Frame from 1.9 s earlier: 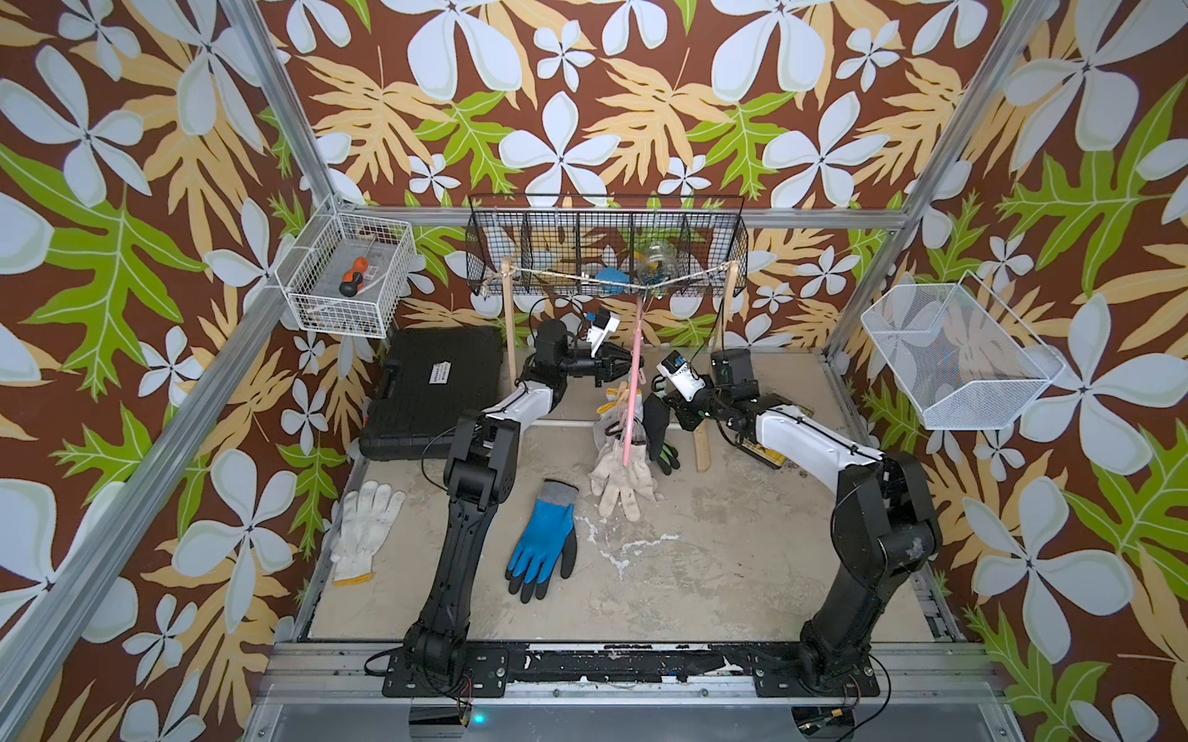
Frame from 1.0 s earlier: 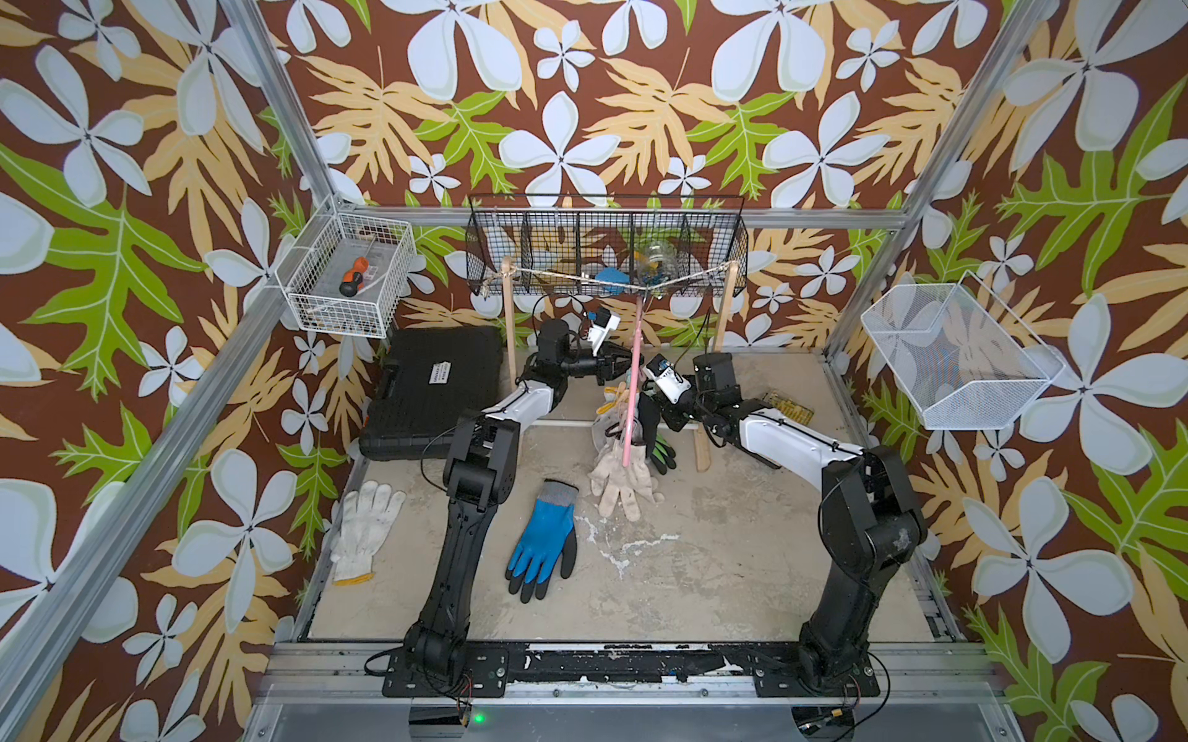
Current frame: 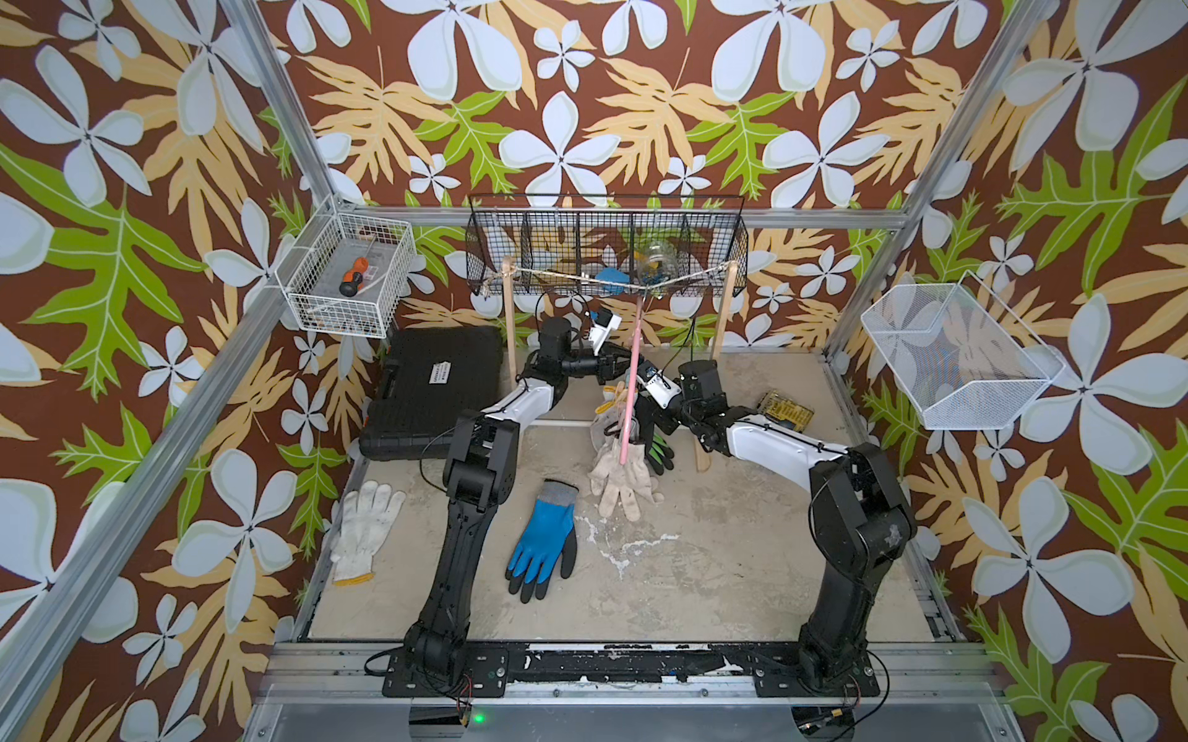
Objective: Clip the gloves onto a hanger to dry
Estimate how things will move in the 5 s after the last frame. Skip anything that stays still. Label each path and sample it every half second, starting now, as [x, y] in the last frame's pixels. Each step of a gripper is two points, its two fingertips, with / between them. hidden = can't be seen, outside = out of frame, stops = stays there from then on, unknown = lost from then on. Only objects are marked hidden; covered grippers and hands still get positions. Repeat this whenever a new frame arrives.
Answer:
robot's right gripper: [650, 398]/[650, 397] [653, 395]/[653, 394] [650, 393]/[650, 392] [649, 388]/[650, 387] [646, 386]/[647, 385] [643, 386]/[644, 385] [643, 395]/[650, 388] [646, 399]/[660, 386] [647, 419]/[666, 400] [643, 420]/[675, 392] [643, 430]/[675, 404]

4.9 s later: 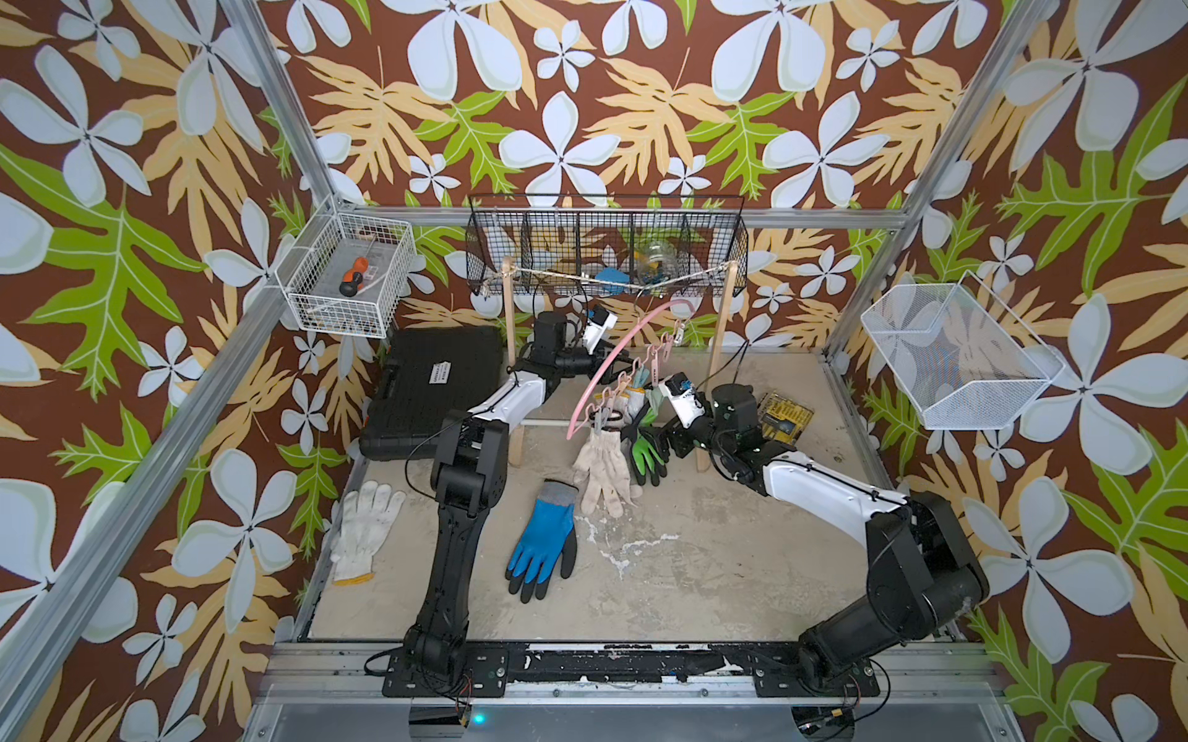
blue and black glove: [544, 540] [544, 540] [544, 540] [544, 540] [555, 540] [581, 540] [624, 504] [670, 459] [683, 429] stops
robot's left gripper: [629, 354]/[638, 364] [612, 357]/[626, 368] [576, 387]/[595, 394] [567, 397]/[589, 404] [568, 399]/[590, 405] [572, 397]/[593, 403] [586, 373]/[604, 379] [605, 361]/[622, 368] [620, 352]/[636, 359] [634, 342]/[646, 351] [649, 344]/[659, 354]
robot's right gripper: [640, 429]/[671, 403] [655, 443]/[686, 419] [599, 528]/[620, 502] [554, 523]/[579, 519] [552, 504]/[568, 507] [579, 500]/[580, 500] [675, 441]/[677, 441] [688, 410]/[689, 409] [680, 390]/[681, 389] [678, 385]/[680, 385] [686, 382]/[688, 382]

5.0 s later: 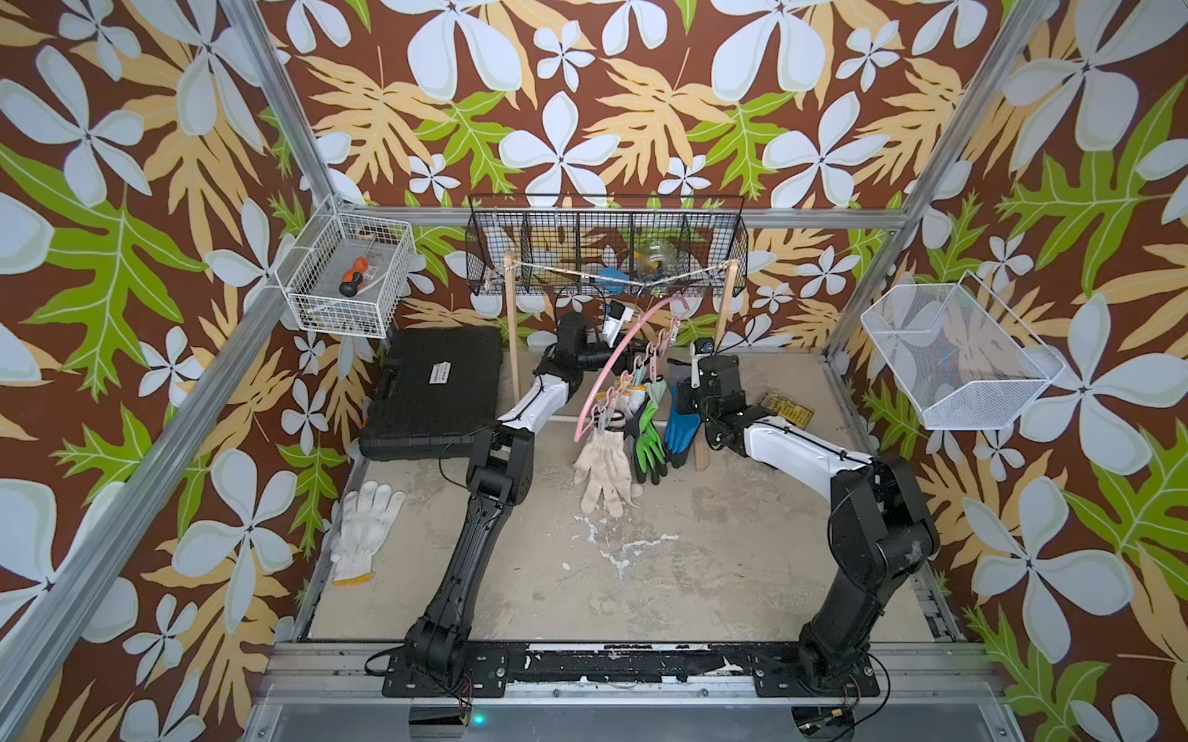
blue and black glove: [683, 421] [676, 419] [664, 417] [648, 412] stops
grey glove with yellow cuff: [629, 416] [627, 414] [616, 415] [597, 418] stops
robot's left gripper: [649, 344]/[659, 354] [650, 345]/[659, 355] [634, 343]/[645, 354] [609, 341]/[623, 352] [590, 347]/[606, 358] [602, 337]/[617, 347] [611, 338]/[624, 348] [619, 333]/[628, 344] stops
robot's right gripper: [686, 382]/[688, 382] [667, 382]/[668, 382] [647, 379]/[648, 379] [625, 374]/[626, 373] [622, 370]/[623, 370] [628, 370]/[629, 369] [625, 375]/[627, 374] [628, 376]/[629, 376] [629, 377]/[630, 376] [634, 379]/[635, 378] [644, 377]/[645, 377]

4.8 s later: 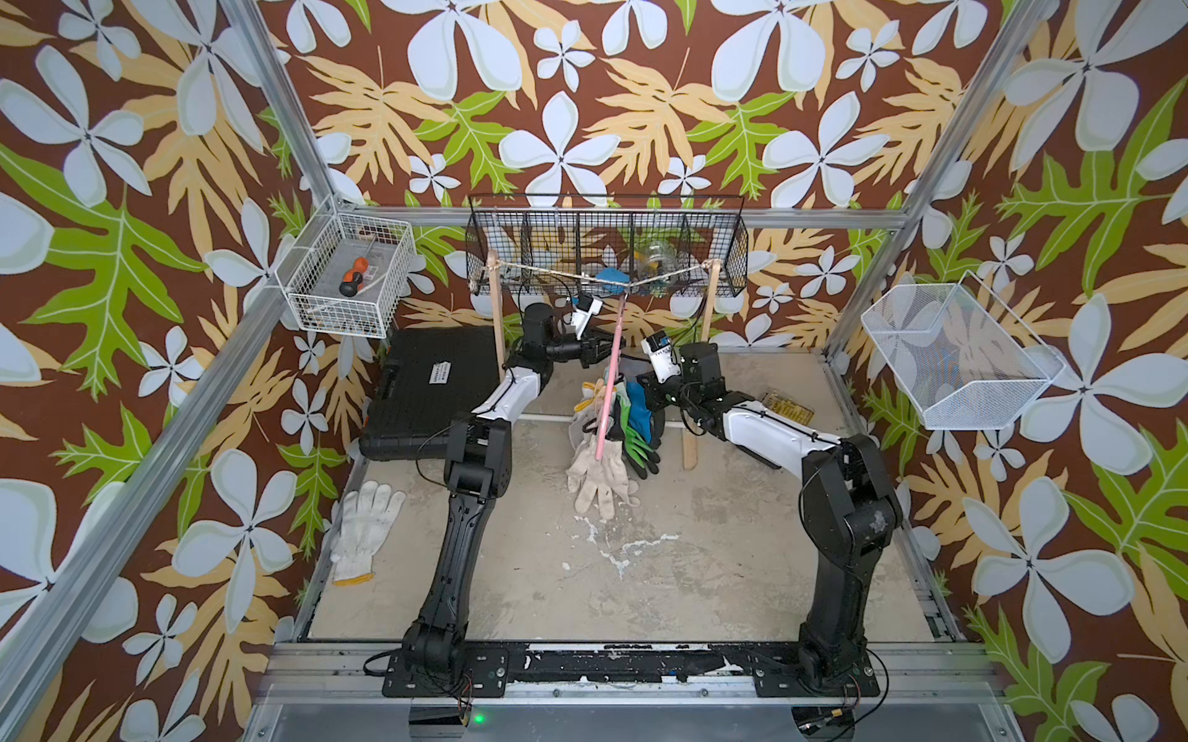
pink clip hanger: [611, 377] [611, 378] [612, 381] [616, 382] [617, 381] [614, 382] [609, 382] [611, 384] [620, 384] [621, 392] [626, 397]
robot's left gripper: [623, 338]/[625, 341] [623, 339]/[624, 341] [624, 338]/[625, 341] [625, 339]/[626, 342] [627, 341]/[628, 345] [628, 343]/[628, 347] [628, 345]/[628, 349] [627, 344]/[628, 352] [625, 342]/[628, 354] [617, 337]/[626, 359] [606, 349]/[622, 368]

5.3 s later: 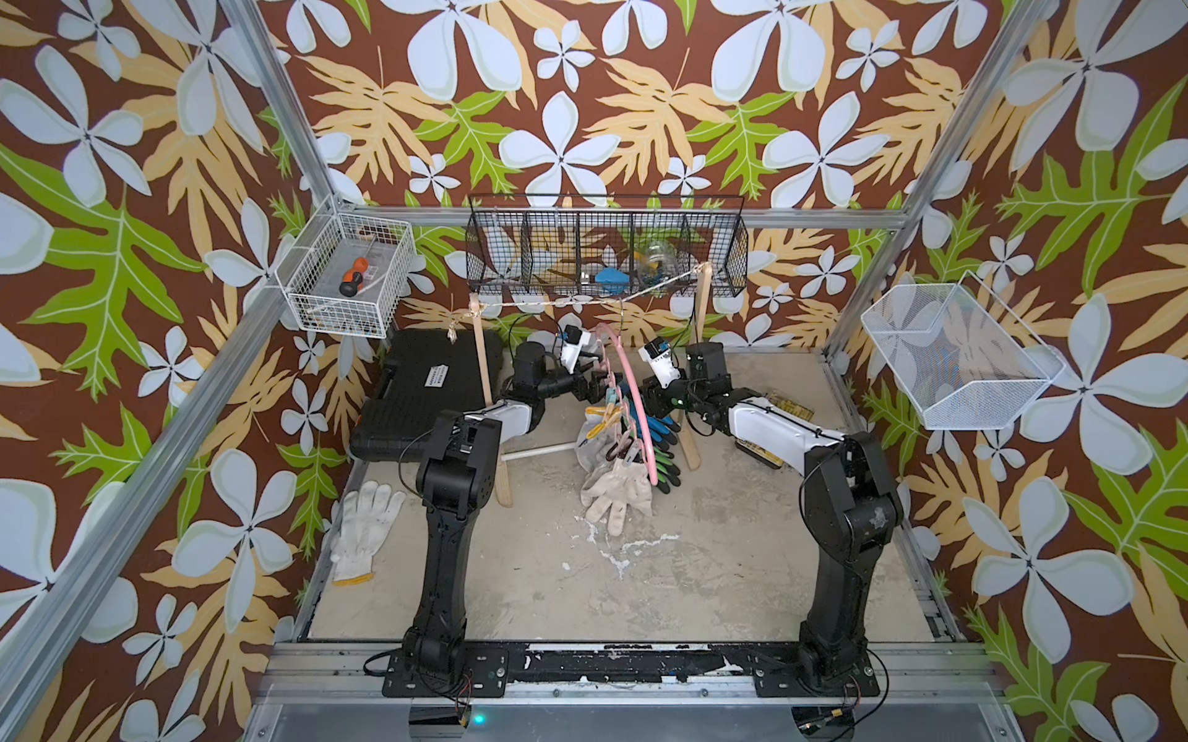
pink clip hanger: [629, 401] [642, 397] [655, 393] [655, 391] [651, 391] [651, 397] stops
dirty beige glove: [618, 493] [631, 493] [651, 490] [653, 490] [657, 488] [668, 492] [673, 492] [675, 490] [673, 494] [670, 500] [665, 501]
grey glove with yellow cuff: [601, 440] [605, 443] [609, 447] [609, 447] [609, 447] [613, 454] stops
robot's left gripper: [600, 358]/[619, 376] [595, 362]/[620, 375] [588, 367]/[618, 378] [591, 366]/[620, 373] [591, 372]/[619, 376] [595, 385]/[620, 388] [597, 396]/[620, 398] [587, 389]/[617, 391] [592, 397]/[622, 400] [591, 392]/[622, 401] [590, 380]/[622, 392]
robot's right gripper: [631, 393]/[646, 382] [634, 393]/[650, 383] [636, 395]/[654, 385] [638, 398]/[656, 388] [642, 402]/[663, 392] [641, 405]/[661, 395] [643, 416]/[665, 404] [642, 419]/[666, 405] [644, 422]/[669, 408] [650, 426]/[677, 413] [663, 421]/[692, 408]

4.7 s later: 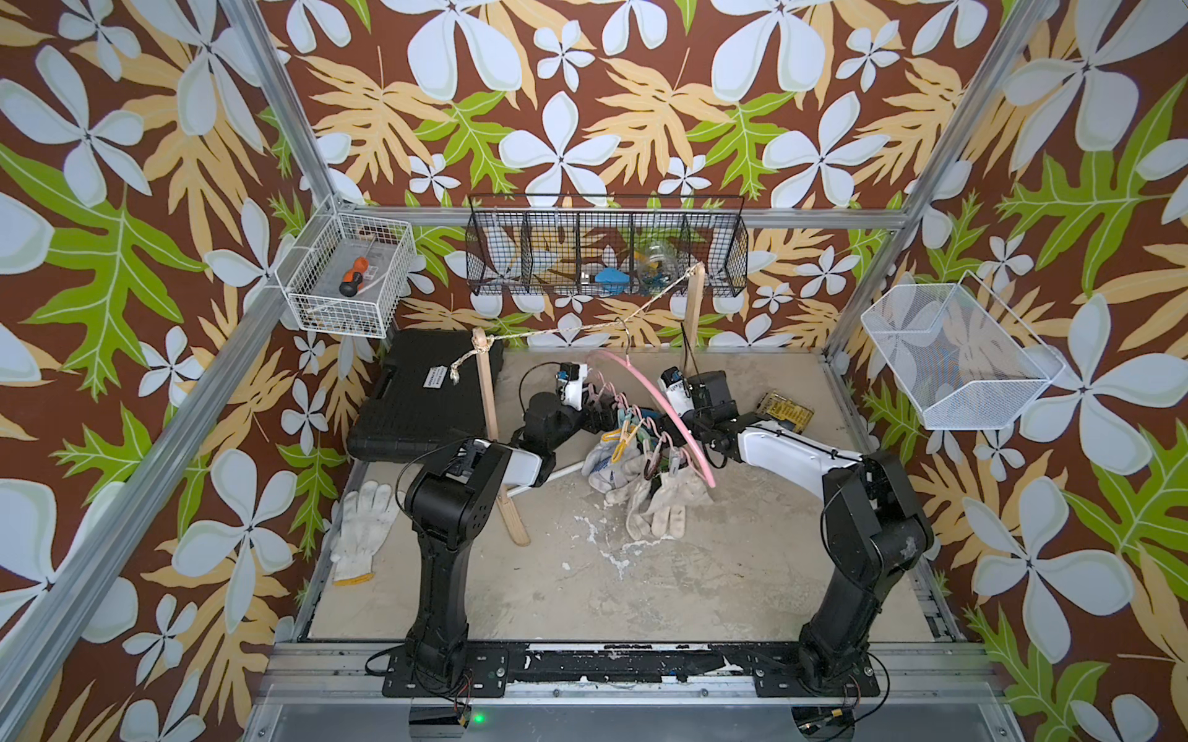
robot's left gripper: [591, 386]/[623, 397] [593, 375]/[623, 387] [601, 382]/[624, 383] [593, 395]/[619, 392] [589, 405]/[615, 406] [578, 407]/[606, 407] [576, 400]/[603, 401] stops
robot's right gripper: [653, 425]/[680, 412] [665, 423]/[694, 410] [668, 428]/[698, 415] [670, 431]/[700, 417] [670, 434]/[700, 421] [669, 435]/[700, 421] [673, 424]/[705, 411] [700, 395]/[737, 383] [657, 381]/[688, 359] [638, 379]/[667, 358] [632, 395]/[654, 377]

